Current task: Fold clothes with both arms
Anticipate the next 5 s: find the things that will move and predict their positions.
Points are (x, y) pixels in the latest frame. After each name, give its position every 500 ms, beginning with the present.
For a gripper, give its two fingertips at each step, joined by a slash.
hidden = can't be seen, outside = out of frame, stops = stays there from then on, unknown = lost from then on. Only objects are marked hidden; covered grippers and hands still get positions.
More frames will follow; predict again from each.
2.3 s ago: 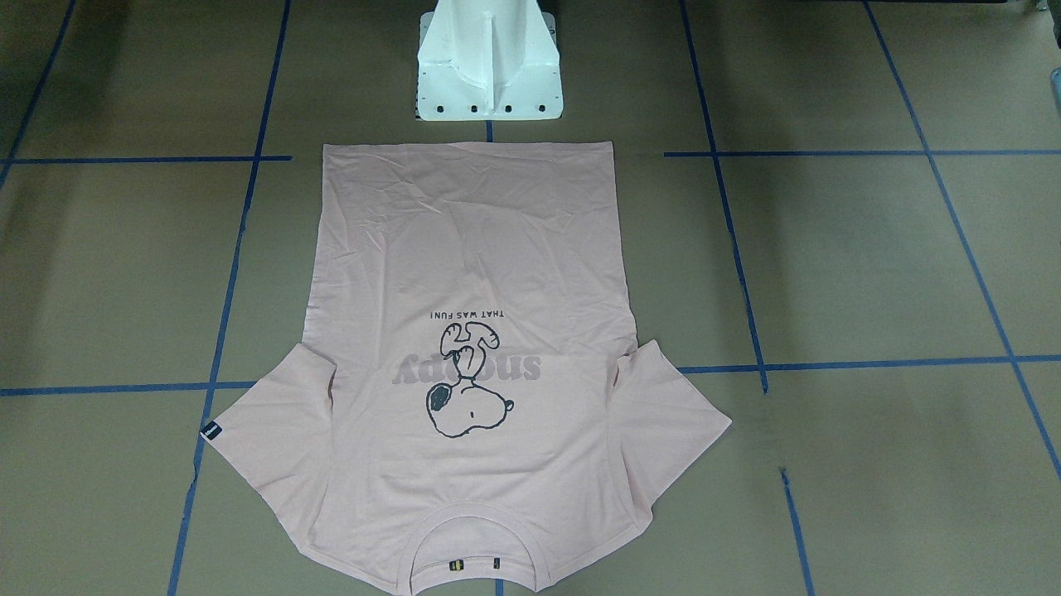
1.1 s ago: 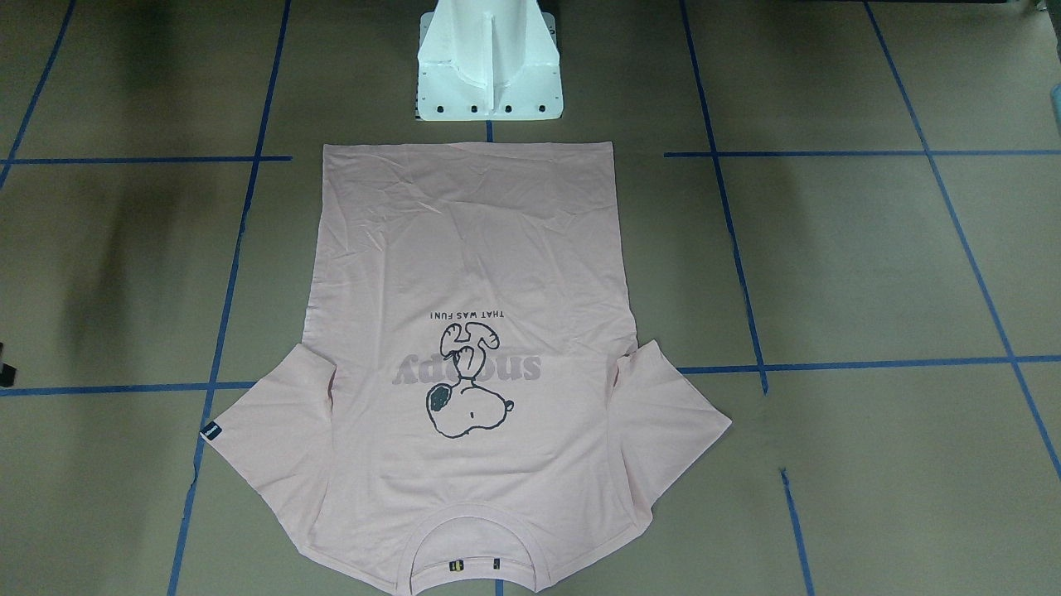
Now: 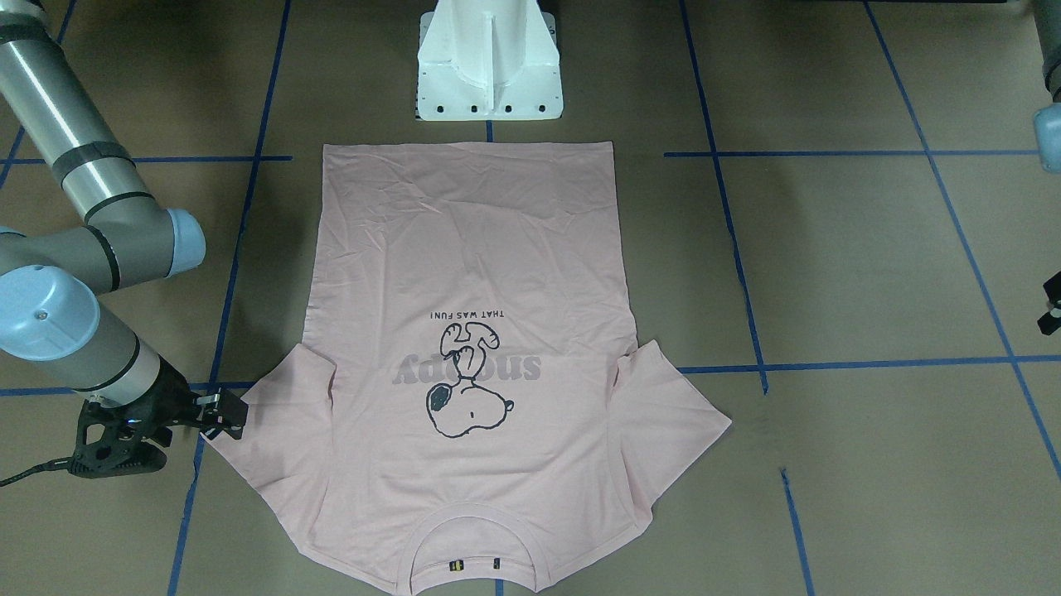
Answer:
robot's left gripper: outside/(1048, 332) outside/(1047, 332) outside/(1037, 326) outside/(1033, 325) outside/(1033, 325) outside/(1034, 325) outside/(1034, 326) outside/(1028, 331) (967, 385)/(897, 370) (808, 409)/(747, 411) (755, 421)/(698, 425)
robot's right gripper: (239, 435)/(173, 443) (240, 433)/(179, 439) (230, 435)/(196, 438) (223, 437)/(218, 438) (257, 435)/(256, 436) (344, 422)/(343, 423) (393, 436)/(391, 436) (428, 423)/(401, 431) (431, 390)/(363, 397) (316, 380)/(245, 377) (275, 372)/(204, 372)

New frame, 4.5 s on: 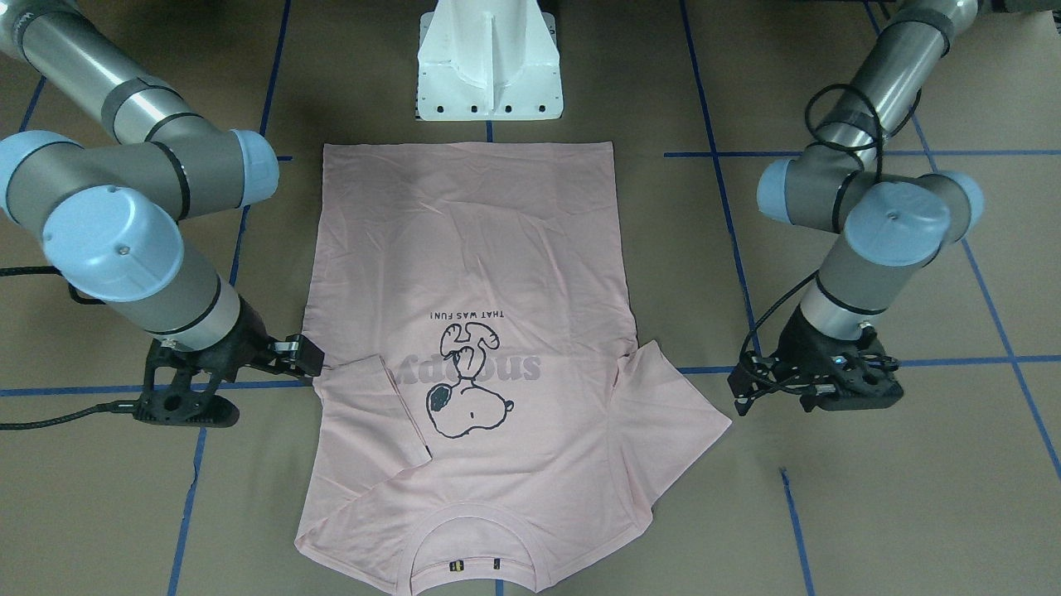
robot's left gripper: (804, 410)/(742, 412) (755, 421)/(697, 425) (744, 425)/(694, 428) (723, 428)/(706, 429) (686, 416)/(685, 417) (577, 413)/(576, 413) (540, 426)/(539, 426) (540, 407)/(492, 413) (602, 342)/(543, 341) (662, 268)/(605, 264) (665, 247)/(607, 243)
robot's right gripper: (312, 379)/(241, 377) (275, 372)/(204, 372) (277, 371)/(206, 371) (279, 371)/(208, 371) (280, 371)/(209, 372) (279, 371)/(207, 371) (281, 367)/(211, 368) (280, 362)/(210, 363) (291, 300)/(229, 298) (339, 215)/(286, 212) (360, 165)/(311, 163)

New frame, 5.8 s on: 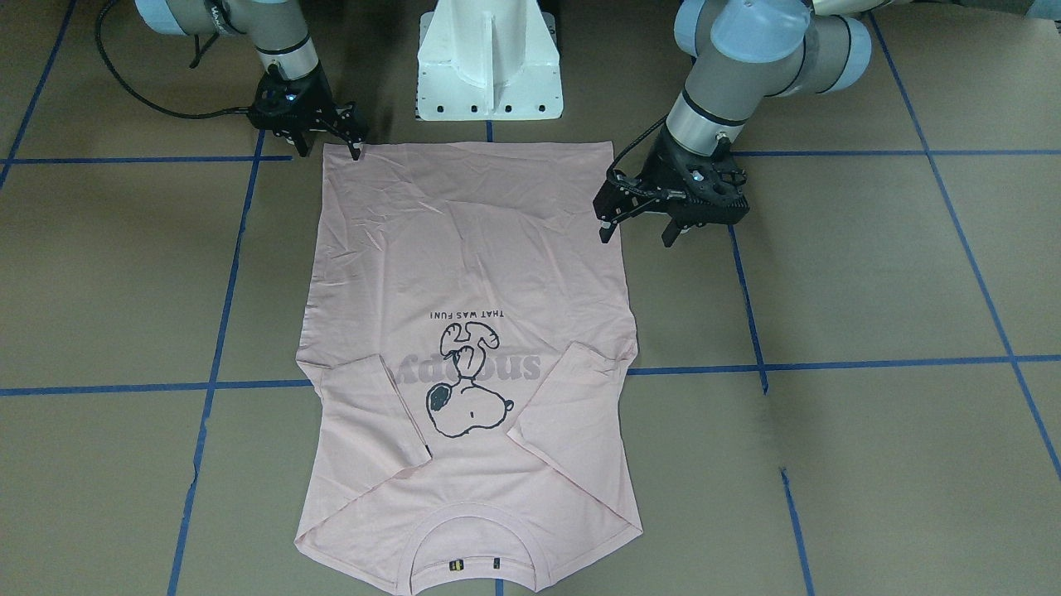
robot's left gripper: (662, 246)/(604, 241) (661, 245)/(603, 241) (658, 244)/(600, 239) (656, 243)/(598, 238) (655, 219)/(602, 221) (644, 147)/(599, 159) (615, 135)/(574, 150) (616, 145)/(575, 160) (621, 147)/(580, 163) (619, 148)/(583, 162) (602, 156)/(596, 159)
robot's right gripper: (356, 159)/(308, 156) (352, 158)/(309, 155) (347, 155)/(323, 154) (334, 157)/(333, 157) (330, 161)/(330, 161) (333, 160)/(332, 160) stops

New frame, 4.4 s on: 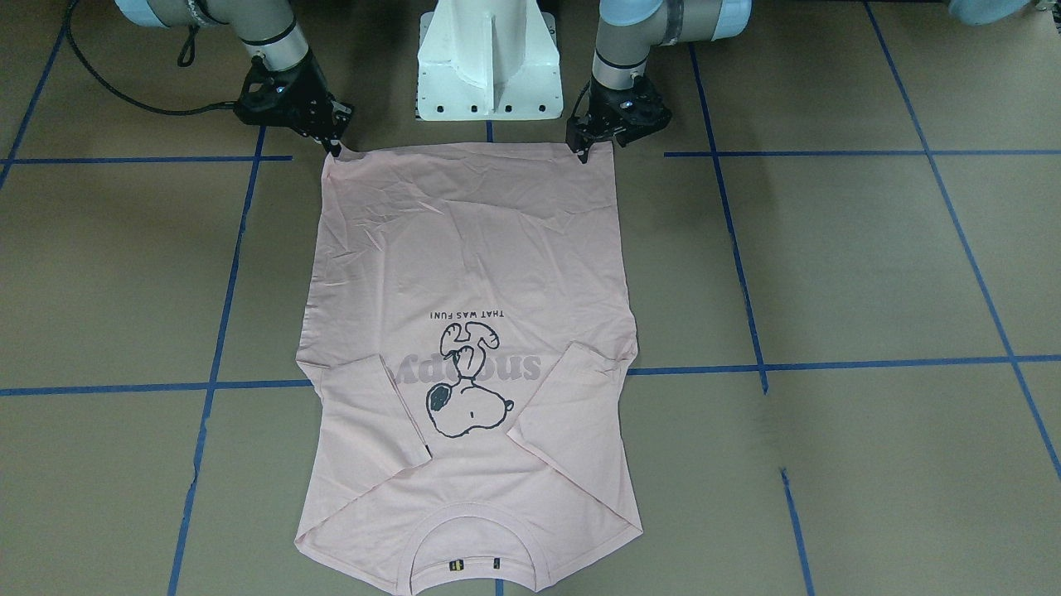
pink Snoopy T-shirt: (469, 366) (469, 366) (469, 366) (471, 343) (474, 300) (477, 262) (477, 300) (477, 338) (477, 352) stops
robot's left gripper: (619, 148)/(582, 162) (607, 155)/(592, 160) (599, 156)/(598, 156) (599, 132)/(598, 132) (604, 80)/(603, 81) (608, 47)/(607, 47) (623, 118)/(621, 118) (651, 255)/(650, 255) (667, 353)/(666, 354) (675, 398)/(674, 398) (664, 409)/(662, 409)
robot's right gripper: (337, 155)/(336, 155) (337, 156)/(336, 155) (337, 154)/(336, 154) (333, 137)/(332, 137) (328, 83)/(328, 83) (328, 65)/(327, 65) (305, 156)/(304, 156) (311, 308)/(310, 308) (291, 393)/(289, 393) (292, 411)/(291, 411) (298, 423)/(296, 423)

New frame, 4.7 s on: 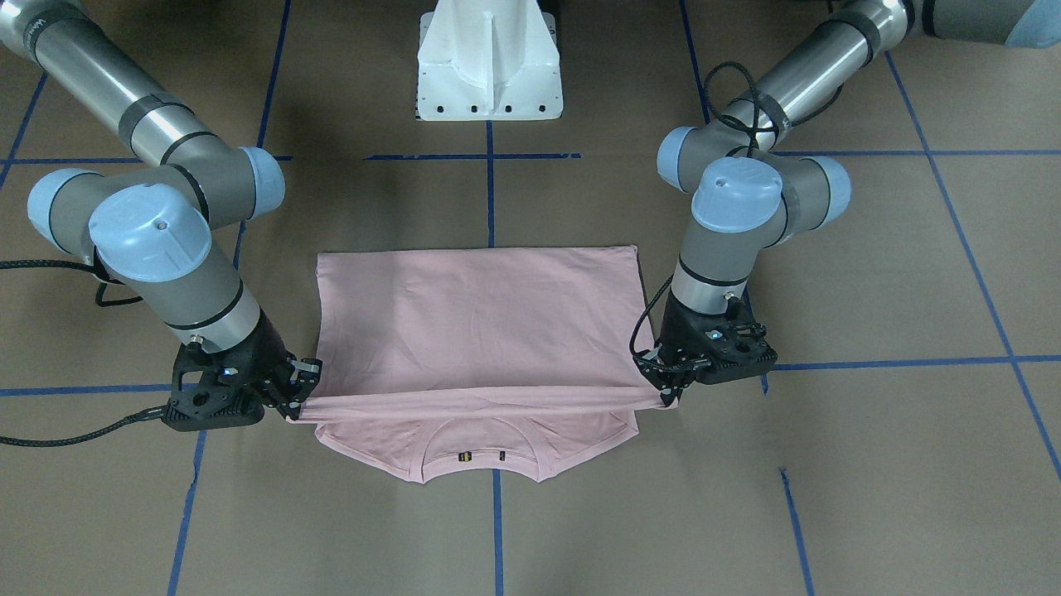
pink Snoopy T-shirt: (477, 356) (477, 356) (477, 356) (478, 357) (479, 357) (479, 358) (479, 358) (479, 358) (477, 355) (440, 307) (403, 259)
robot's left gripper: (670, 403)/(669, 404) (663, 409)/(662, 410) (661, 410)/(660, 410) (667, 407)/(649, 411) (684, 393)/(626, 406) (667, 377)/(608, 387) (655, 369)/(597, 379) (651, 365)/(593, 375) (653, 365)/(595, 375) (649, 362)/(591, 372) (632, 349)/(575, 357)
robot's right gripper: (296, 415)/(295, 415) (298, 427)/(297, 427) (303, 432)/(302, 432) (313, 428)/(293, 430) (337, 393)/(273, 400) (343, 303)/(287, 300) (353, 280)/(301, 271) (349, 278)/(309, 270) (332, 272)/(331, 271) (314, 221)/(314, 221) (306, 127)/(306, 127)

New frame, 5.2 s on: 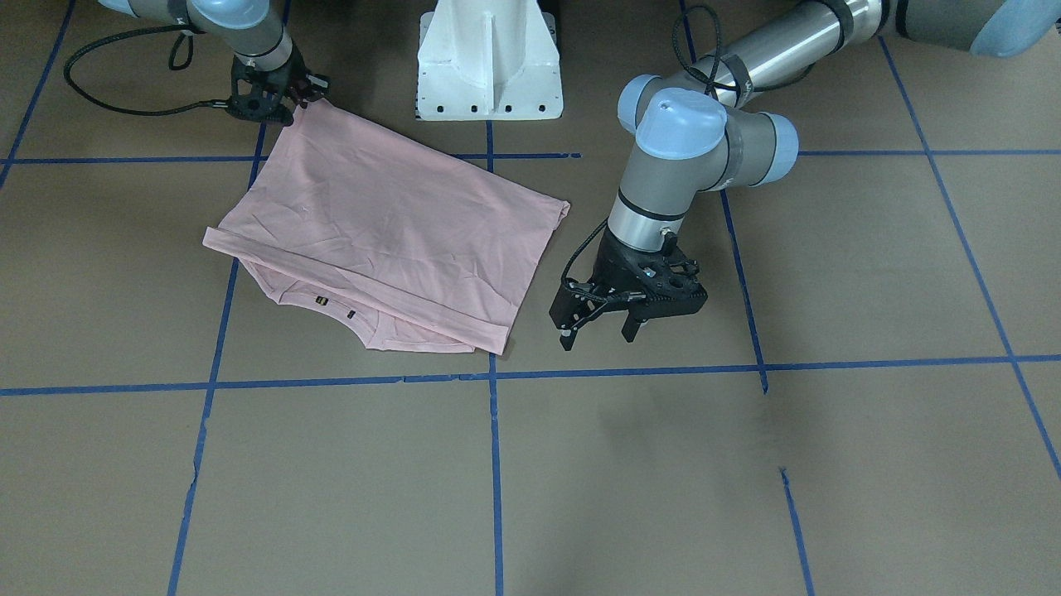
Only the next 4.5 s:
pink Snoopy T-shirt: (388, 238) (388, 238) (388, 238) (388, 238) (388, 238) (388, 238) (399, 248) (422, 267) (445, 295) (468, 329)
robot's left gripper: (624, 342)/(567, 349) (608, 279)/(556, 292) (584, 200)/(542, 222) (574, 192)/(534, 214) (575, 195)/(537, 216) (562, 209)/(552, 215) (558, 221)/(557, 222) (593, 278)/(592, 278) (606, 375)/(605, 376) (594, 449)/(593, 449)
robot's right gripper: (305, 106)/(304, 105) (336, 121)/(301, 112) (339, 160)/(287, 146) (344, 173)/(292, 159) (344, 174)/(292, 160) (343, 174)/(291, 160) (341, 176)/(289, 161) (336, 181)/(284, 166) (331, 190)/(278, 176) (338, 188)/(285, 176)

